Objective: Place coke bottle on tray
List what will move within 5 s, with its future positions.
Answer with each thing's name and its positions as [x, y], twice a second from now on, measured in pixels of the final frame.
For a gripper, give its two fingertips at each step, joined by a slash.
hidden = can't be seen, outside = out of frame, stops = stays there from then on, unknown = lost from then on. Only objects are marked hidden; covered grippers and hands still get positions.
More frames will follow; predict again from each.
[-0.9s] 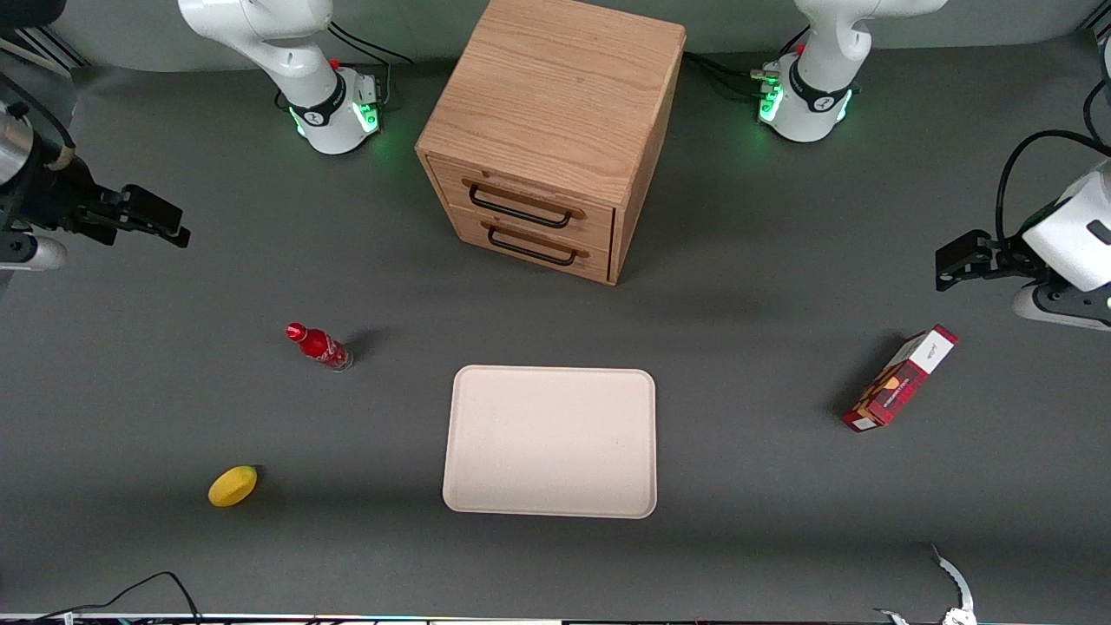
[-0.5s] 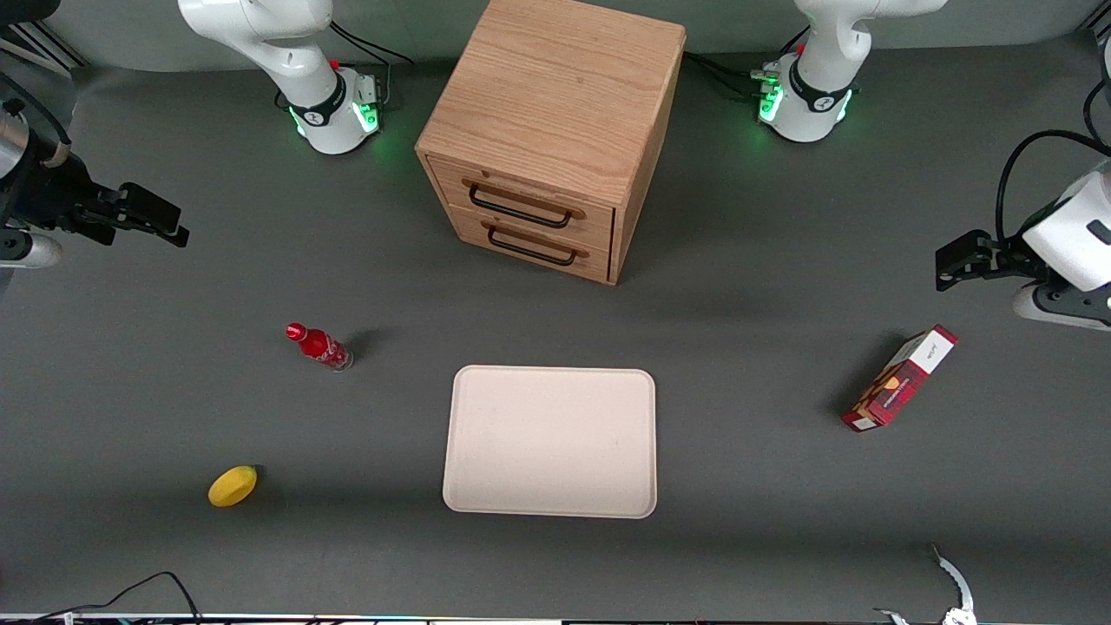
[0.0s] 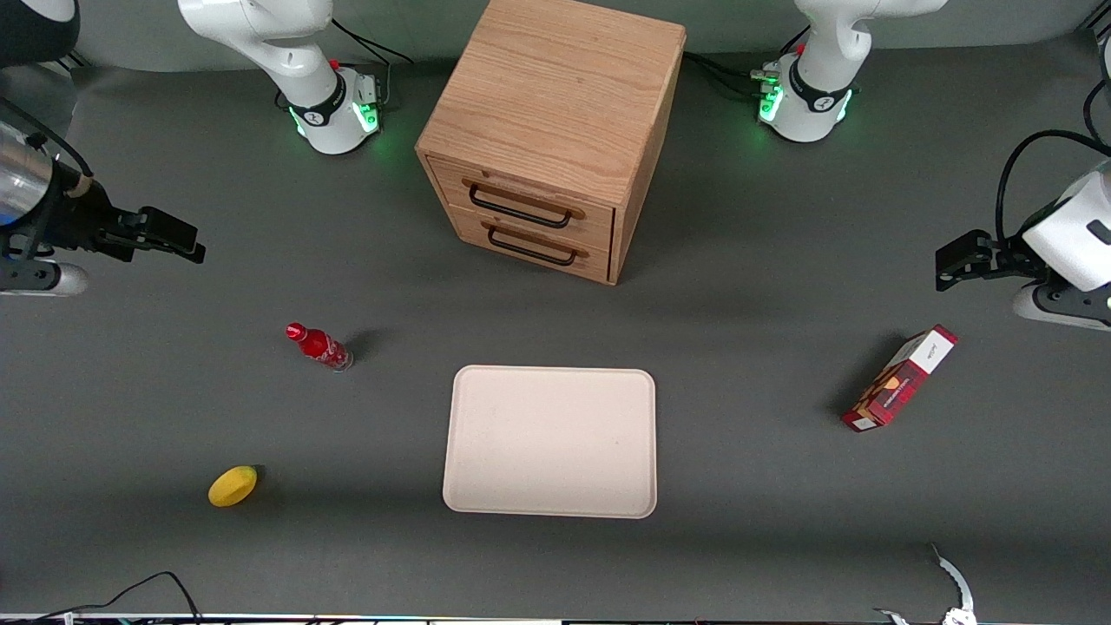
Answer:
red coke bottle: [319, 345] [319, 345] [319, 345] [319, 345] [319, 345] [318, 348] [316, 350] [309, 346] [300, 341] [328, 347] [401, 366]
gripper: [135, 255]/[200, 256] [197, 309]/[255, 311] [238, 329]/[291, 330] [257, 332]/[307, 332] [268, 332]/[313, 330] [281, 332]/[307, 331] [287, 333]/[303, 332] [233, 322]/[253, 322] [197, 305]/[220, 304] [307, 334]/[328, 334] [383, 357]/[402, 358]

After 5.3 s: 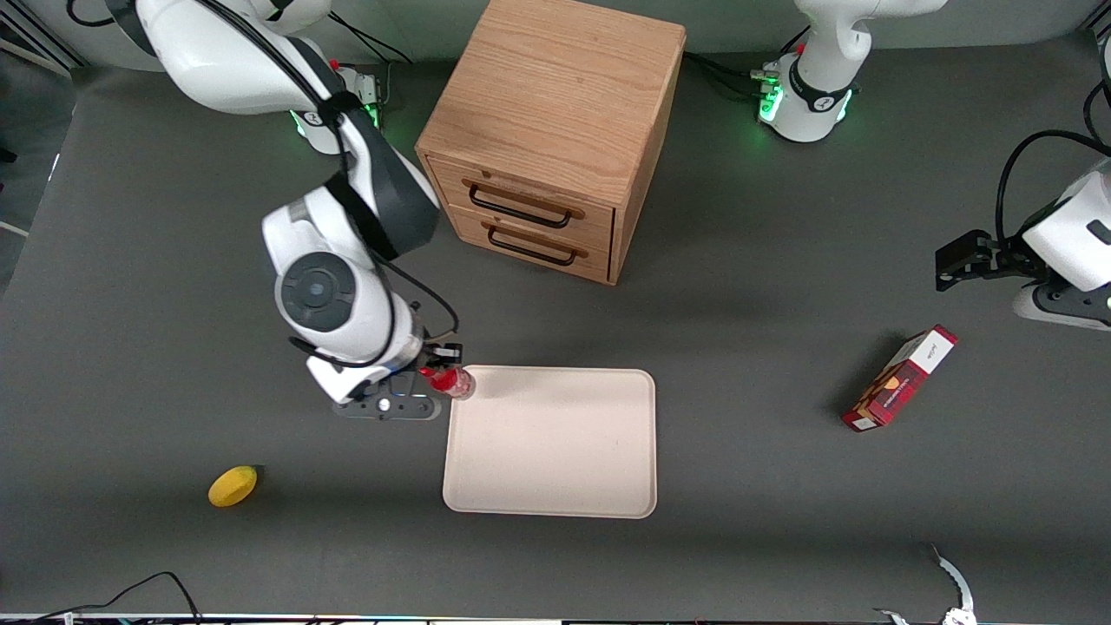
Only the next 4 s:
red coke bottle: [448, 379] [464, 383] [457, 411] [461, 439] [464, 460] stops
gripper: [421, 365]/[439, 365] [440, 367]/[458, 367] [429, 393]/[447, 394] [421, 434]/[440, 435] [439, 443]/[456, 443] [433, 443]/[463, 444] [415, 440]/[470, 443] [338, 394]/[399, 401] [234, 303]/[297, 308]

